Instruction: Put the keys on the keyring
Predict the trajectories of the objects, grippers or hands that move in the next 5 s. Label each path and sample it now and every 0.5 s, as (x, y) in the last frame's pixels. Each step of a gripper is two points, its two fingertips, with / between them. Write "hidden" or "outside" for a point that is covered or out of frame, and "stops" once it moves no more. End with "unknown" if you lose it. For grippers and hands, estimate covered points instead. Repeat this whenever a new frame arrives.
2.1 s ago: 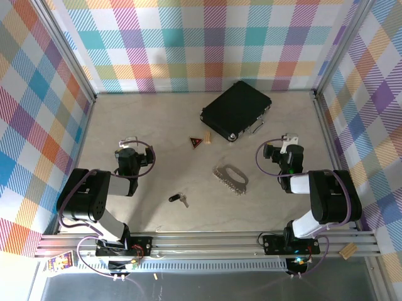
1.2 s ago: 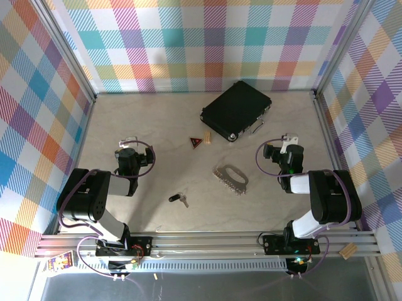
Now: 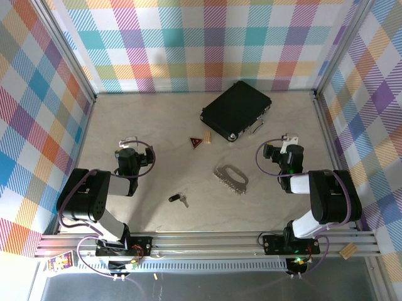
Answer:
robot's left gripper: (125, 149)/(147, 147) (125, 149)/(147, 147) (126, 149)/(147, 147) (121, 140)/(144, 137) (133, 145)/(153, 139) (164, 170)/(181, 171) (173, 186)/(185, 188) (195, 191)/(204, 194) (206, 189)/(214, 193) (203, 190)/(210, 193) (199, 191)/(207, 193)
robot's right gripper: (270, 144)/(291, 145) (270, 144)/(291, 146) (269, 144)/(290, 145) (268, 138)/(290, 138) (257, 141)/(279, 144) (228, 171)/(248, 168) (230, 185)/(249, 183) (235, 190)/(251, 190) (237, 192)/(248, 192) (232, 195)/(241, 195) (219, 191)/(231, 190)

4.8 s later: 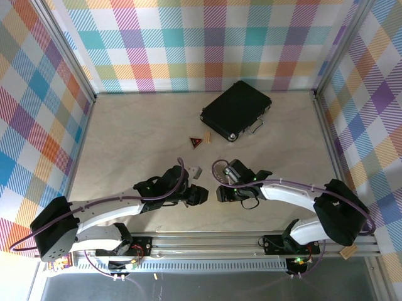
metal plate with keyrings: (226, 179) (225, 179) hidden hidden hidden hidden hidden (225, 178) (225, 177) hidden (218, 204)
robot's left gripper: (200, 191)/(207, 194) (206, 193)/(212, 196) (233, 194)/(238, 198) (229, 193)/(234, 197) (229, 191)/(234, 195) (230, 189)/(235, 193) (232, 189)/(235, 192) (233, 187)/(237, 190) (234, 187)/(235, 188) (231, 186)/(231, 186) (219, 185)/(219, 185)
robot's right gripper: (220, 196)/(229, 195) (232, 181)/(249, 183) (252, 174)/(268, 183) (255, 172)/(271, 182) (255, 171)/(271, 180) (256, 172)/(271, 181) (256, 172)/(272, 181) (257, 173)/(273, 182) (258, 174)/(274, 182) (258, 175)/(274, 183) (247, 172)/(259, 171)

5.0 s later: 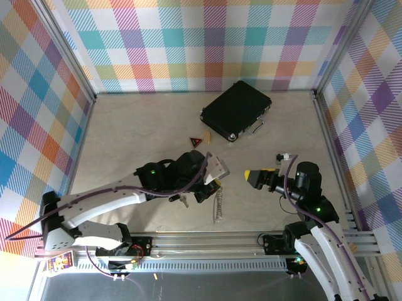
metal plate with keyrings: (218, 204) (210, 208) (207, 203) (205, 202) (203, 210) (205, 214) (204, 213) (208, 211) (211, 205) (208, 205) (205, 209)
robot's left gripper: (219, 185)/(219, 185) (207, 190)/(207, 190) (206, 194)/(206, 194) (205, 195)/(205, 195) (206, 195)/(206, 195) (206, 196)/(206, 196) (206, 197)/(206, 197) (200, 188)/(201, 198) (206, 189)/(206, 199) (208, 193)/(208, 196) (207, 193)/(207, 193)
robot's right gripper: (246, 172)/(258, 171) (226, 197)/(228, 183) (216, 207)/(215, 194) (211, 204)/(211, 193) (208, 202)/(208, 194) (207, 199)/(207, 196) (207, 198)/(207, 197) (211, 196)/(211, 196) (212, 197)/(212, 196) (210, 196)/(210, 195) (210, 199)/(210, 188)

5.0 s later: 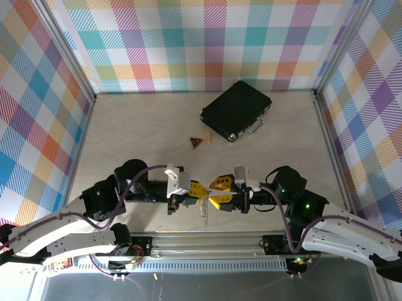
metal plate with keyrings: (205, 209) (203, 207) (208, 204) (208, 207) (208, 209) (207, 209) (206, 209) (202, 209) (198, 208) (199, 207) (191, 196)
robot's left gripper: (207, 193)/(207, 193) (205, 195)/(205, 195) (205, 195)/(205, 195) (204, 195)/(204, 195) (197, 186)/(199, 197) (200, 188)/(201, 198) (201, 190)/(201, 197) (202, 191)/(202, 197) (204, 194)/(204, 196) (205, 191)/(205, 191) (196, 178)/(196, 178)
robot's right gripper: (210, 199)/(210, 188) (209, 199)/(209, 192) (208, 199)/(208, 193) (206, 197)/(206, 196) (209, 197)/(209, 197) (206, 196)/(206, 196) (204, 197)/(204, 196) (204, 197)/(204, 196) (205, 197)/(204, 196) (205, 197)/(205, 192) (213, 195)/(219, 176)

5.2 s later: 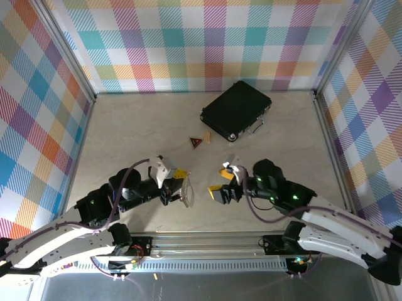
metal plate with keyrings: (187, 191) (172, 172) (171, 174) (167, 177) (167, 179) (169, 177) (169, 177) (169, 179) (172, 182) (183, 186) (190, 188)
key with black tag: (179, 199) (179, 199) (179, 199) (179, 199) (179, 199) (179, 200) (179, 199) (184, 196) (192, 192) (202, 186) (205, 181)
robot's left gripper: (186, 173)/(186, 173) (168, 161)/(168, 162) (163, 162)/(163, 163) (163, 165)/(163, 165) (162, 164)/(162, 165) (162, 165)/(162, 165) (162, 165)/(162, 165) (162, 165)/(162, 165) (165, 166)/(165, 166) (178, 171)/(178, 172) (185, 171)/(185, 171)
robot's right gripper: (210, 188)/(219, 173) (194, 192)/(202, 183) (181, 191)/(188, 187) (182, 196)/(188, 193) (180, 196)/(184, 193) (179, 197)/(182, 196) (180, 198)/(181, 198) (183, 197)/(183, 197) (193, 190)/(193, 190) (203, 178)/(203, 178) (210, 176)/(210, 175)

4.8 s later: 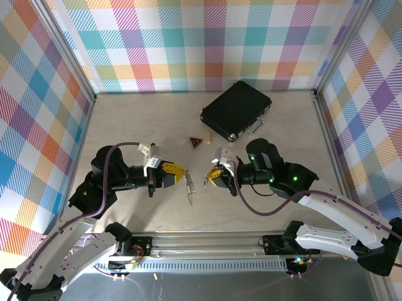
metal plate with keyrings: (190, 187) (190, 188) (192, 189) (196, 190) (199, 191) (203, 193) (204, 194) stops
robot's left gripper: (183, 171)/(183, 172) (188, 172)/(188, 173) (188, 174)/(188, 174) (191, 176)/(191, 177) (200, 183)/(200, 183) (201, 183)/(201, 183) stops
robot's right gripper: (208, 177)/(208, 176) (206, 177)/(206, 177) (202, 178)/(202, 177) (204, 173)/(205, 172) (210, 184)/(210, 183) (211, 185)/(211, 184) (211, 184)/(211, 183) (212, 183)/(212, 182) (211, 184)/(211, 184) stops

